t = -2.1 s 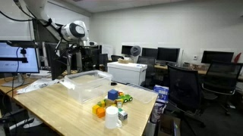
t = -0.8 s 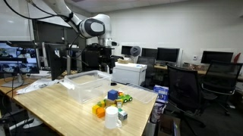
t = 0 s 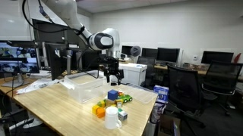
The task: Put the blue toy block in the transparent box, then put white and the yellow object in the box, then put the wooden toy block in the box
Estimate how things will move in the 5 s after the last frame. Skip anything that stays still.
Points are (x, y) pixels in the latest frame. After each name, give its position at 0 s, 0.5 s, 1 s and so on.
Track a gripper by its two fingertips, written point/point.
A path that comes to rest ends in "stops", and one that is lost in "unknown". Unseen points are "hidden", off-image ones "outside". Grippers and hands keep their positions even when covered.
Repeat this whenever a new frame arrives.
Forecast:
blue toy block: (113, 95) (113, 95) (113, 94) (112, 94) (113, 93) (115, 91) (109, 71) (90, 73) (86, 82) (84, 91) (84, 91)
wooden toy block: (110, 102) (110, 102) (110, 102) (112, 103) (114, 103) stops
gripper: (119, 85)/(109, 82) (119, 88)/(109, 86) (122, 92)/(111, 90) (119, 94)/(109, 91) (119, 98)/(110, 95) (118, 95)/(111, 93) (112, 70)/(106, 69) (93, 74)/(86, 74) (101, 74)/(91, 73) (120, 81)/(111, 78) (121, 101)/(114, 96)

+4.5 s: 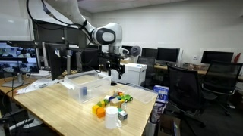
white and yellow toy: (123, 104) (123, 104) (122, 104) (121, 102) (120, 101) (120, 101) (120, 101) (120, 101) (119, 101) (118, 101) (116, 92)
gripper: (119, 79)/(110, 76) (121, 100)/(115, 95) (120, 104)/(116, 99) (119, 98)/(118, 96) (117, 96)/(116, 95) (116, 97)/(112, 94) (119, 98)/(111, 95) (122, 102)/(113, 99) (119, 106)/(113, 104) (118, 104)/(115, 103) (117, 97)/(114, 97)

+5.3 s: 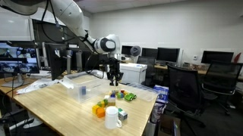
white and yellow toy: (115, 81) (103, 76) (92, 72) (87, 85) (83, 97) stops
gripper: (117, 86)/(113, 85) (107, 75)/(103, 75) (94, 75)/(90, 75) (86, 83)/(82, 83) (89, 82)/(80, 82) (102, 66)/(91, 64) (116, 78)/(106, 74) (116, 83)/(108, 80) (115, 92)/(107, 89) (114, 99)/(105, 95) (115, 104)/(106, 100)

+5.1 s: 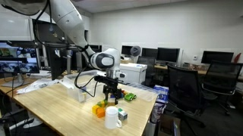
wooden toy block: (112, 102) (112, 102) (107, 91) (100, 73) (89, 79) (84, 84) (84, 89) (84, 91) stops
gripper: (116, 104)/(107, 100) (116, 105)/(109, 102) (116, 96)/(108, 94) (104, 72)/(96, 72) (91, 77)/(81, 78) (90, 84)/(78, 85) (91, 72)/(80, 71) (106, 68)/(97, 65) (118, 74)/(112, 71) (119, 75)/(114, 72) (119, 75)/(114, 72)

